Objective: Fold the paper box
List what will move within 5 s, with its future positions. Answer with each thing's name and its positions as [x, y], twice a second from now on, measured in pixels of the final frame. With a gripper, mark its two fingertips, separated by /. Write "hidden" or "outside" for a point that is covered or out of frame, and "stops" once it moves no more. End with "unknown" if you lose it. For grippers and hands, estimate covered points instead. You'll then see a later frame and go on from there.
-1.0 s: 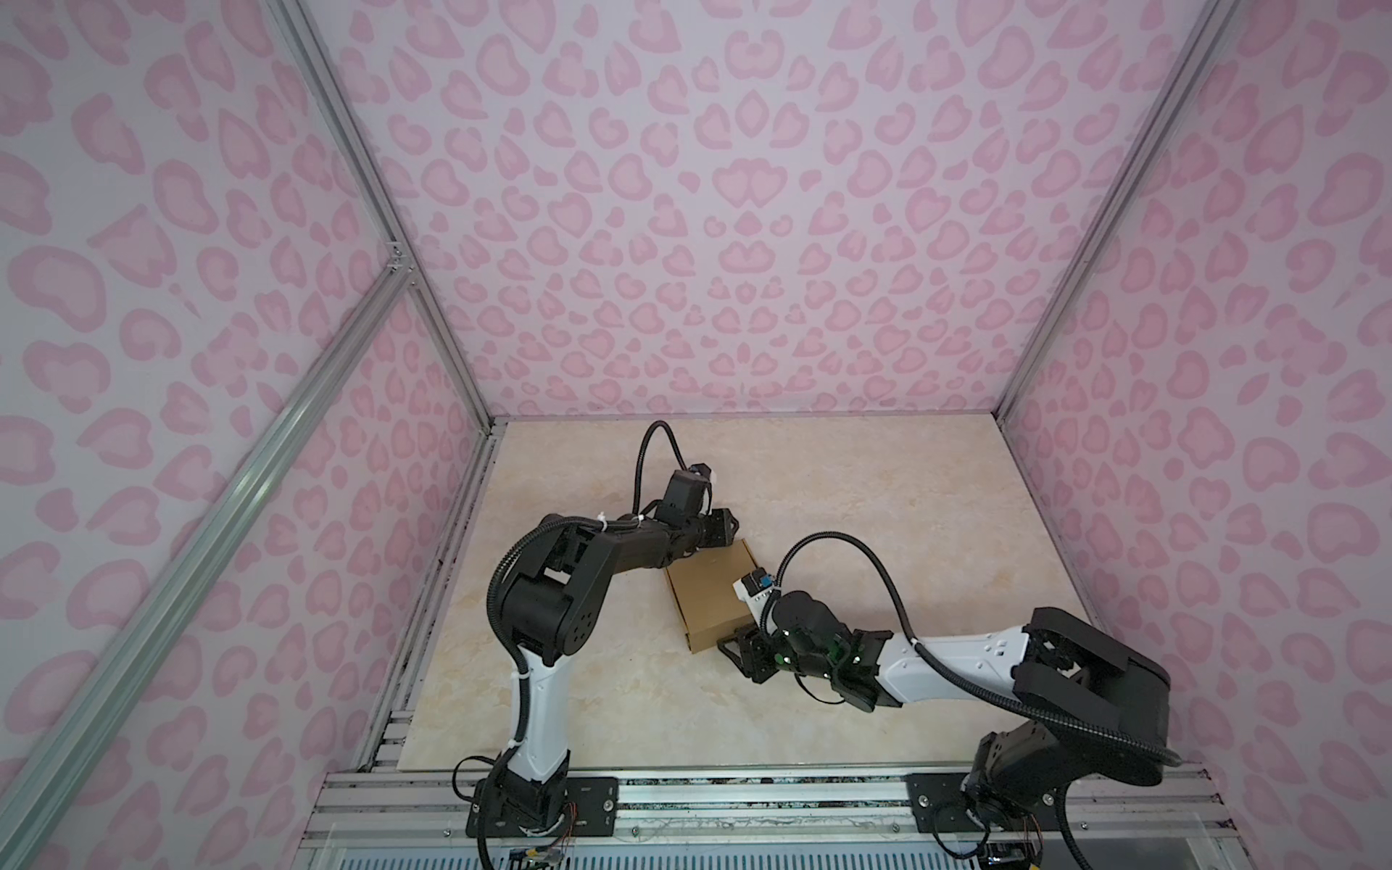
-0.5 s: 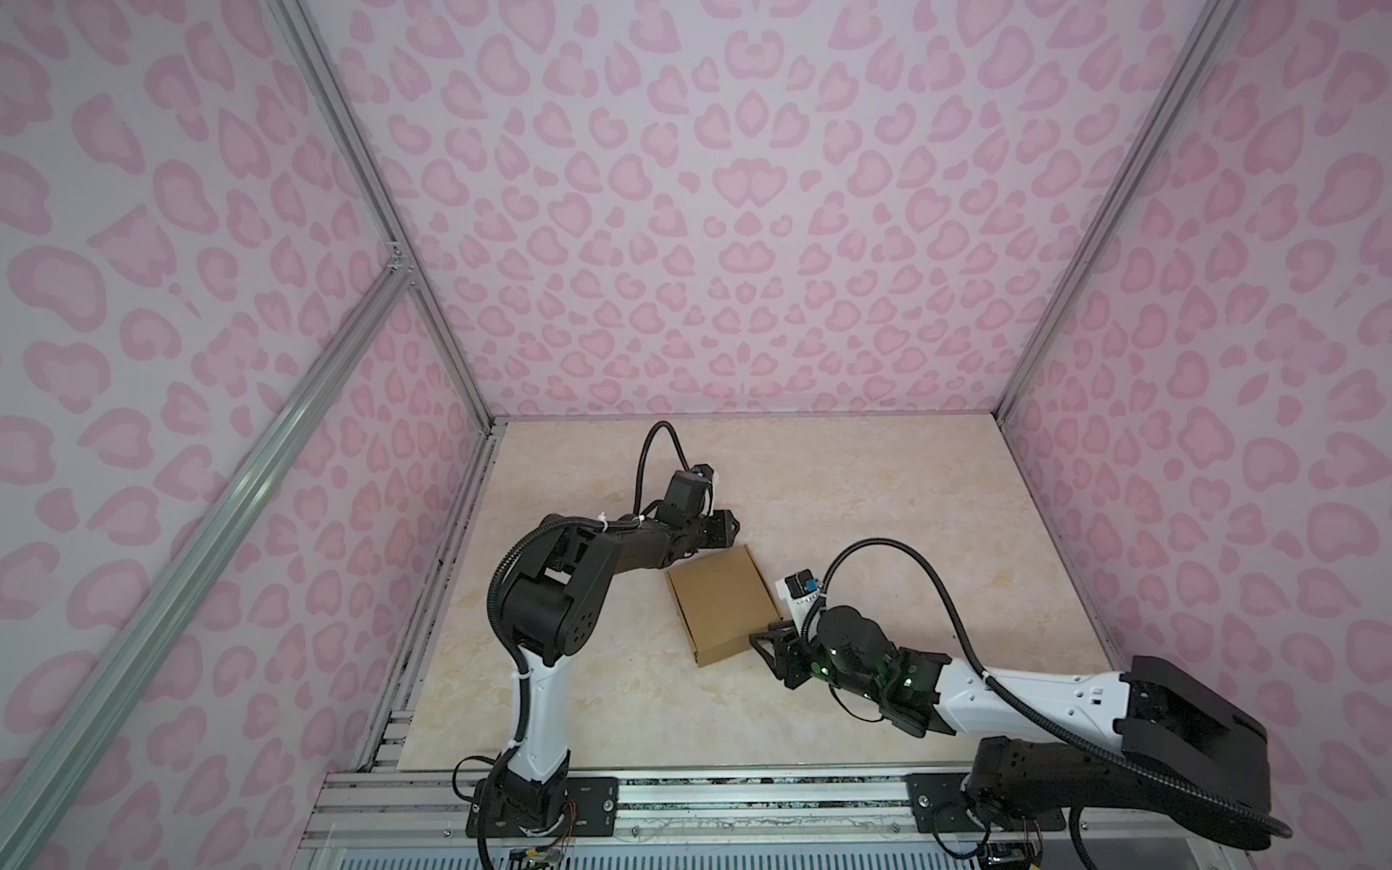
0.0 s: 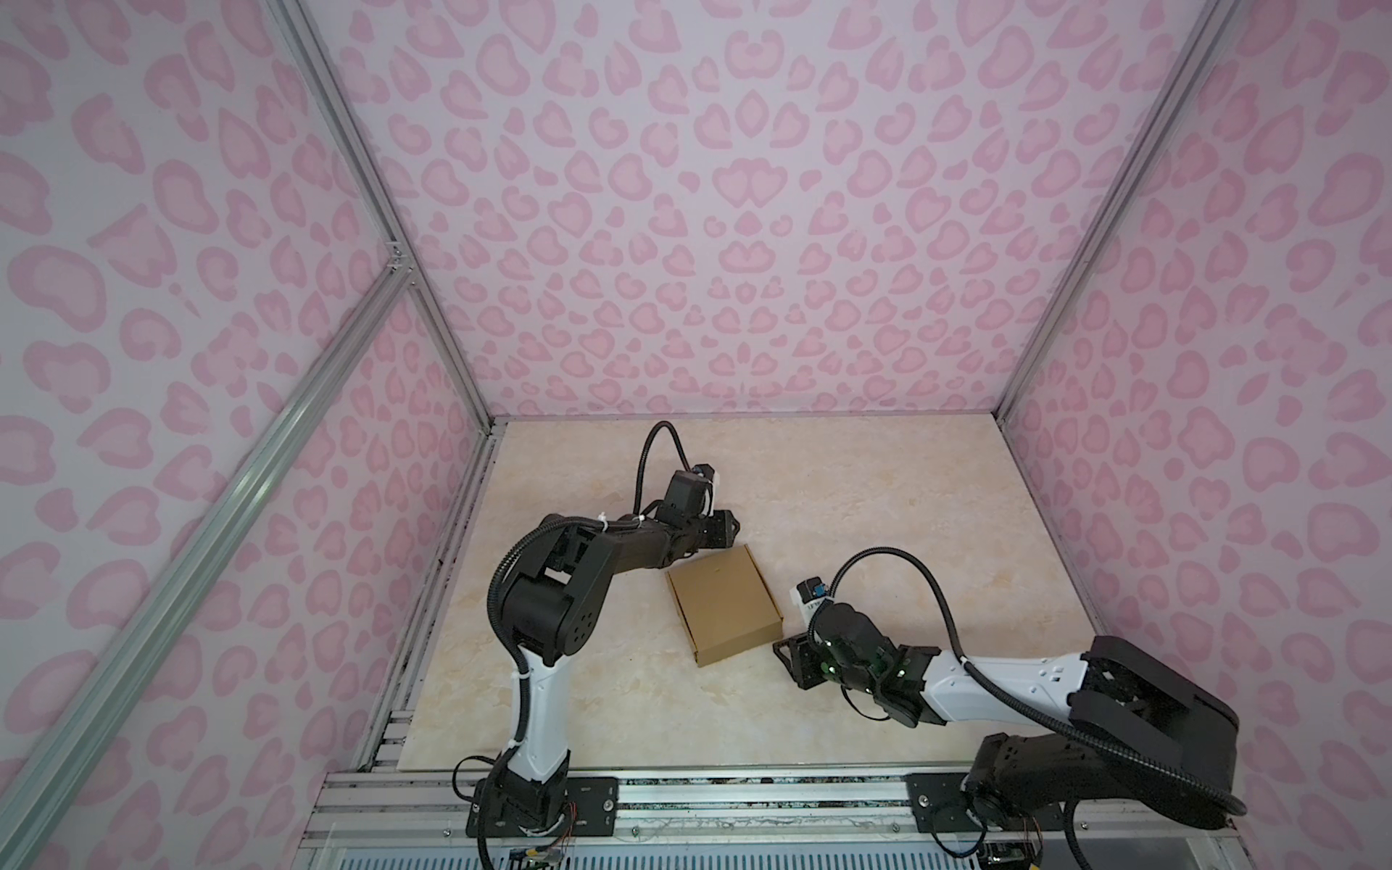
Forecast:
robot's left gripper: [721, 539]/[739, 539] [722, 540]/[740, 539] [729, 542]/[746, 542] [731, 544]/[748, 544] [731, 544]/[749, 544] [731, 544]/[749, 544] [710, 551]/[752, 549] [650, 512]/[701, 512] [511, 547]/[571, 530] [482, 575]/[536, 548] [509, 554]/[560, 537]
robot's right gripper: [775, 647]/[791, 641] [760, 633]/[774, 629] [766, 640]/[780, 636] [735, 671]/[749, 664] [691, 670]/[705, 661] [697, 657]/[711, 649] [722, 641]/[736, 631] [855, 531]/[896, 534] [954, 527]/[1008, 557] [956, 535]/[1013, 556] [938, 545]/[994, 559]

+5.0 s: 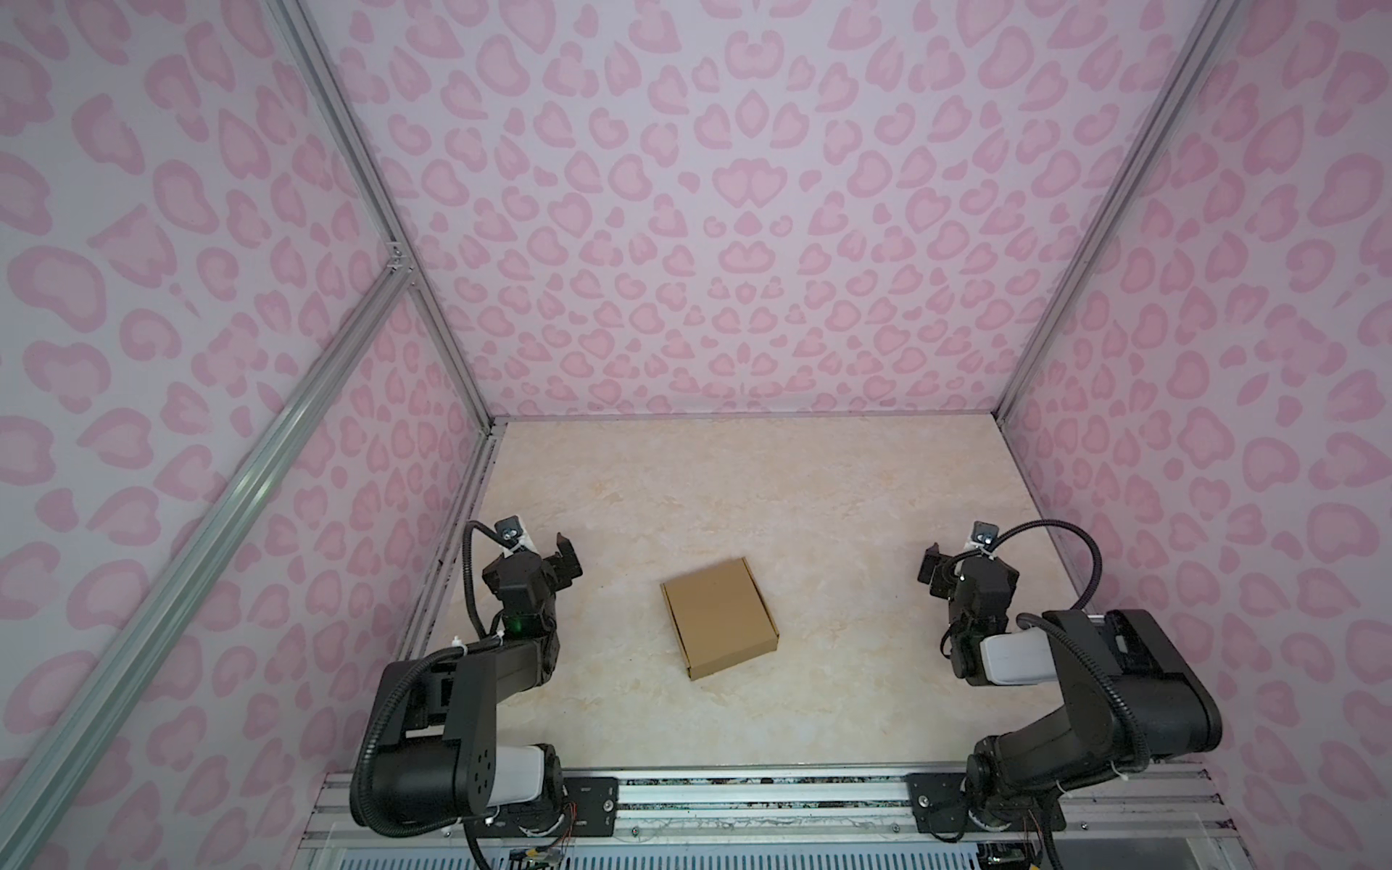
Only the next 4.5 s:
robot's right gripper: [938, 545]/[994, 559] [932, 528]/[988, 540] [924, 522]/[981, 530] [928, 525]/[984, 534] [926, 525]/[982, 534] [926, 525]/[982, 534] [923, 527]/[979, 535] stops

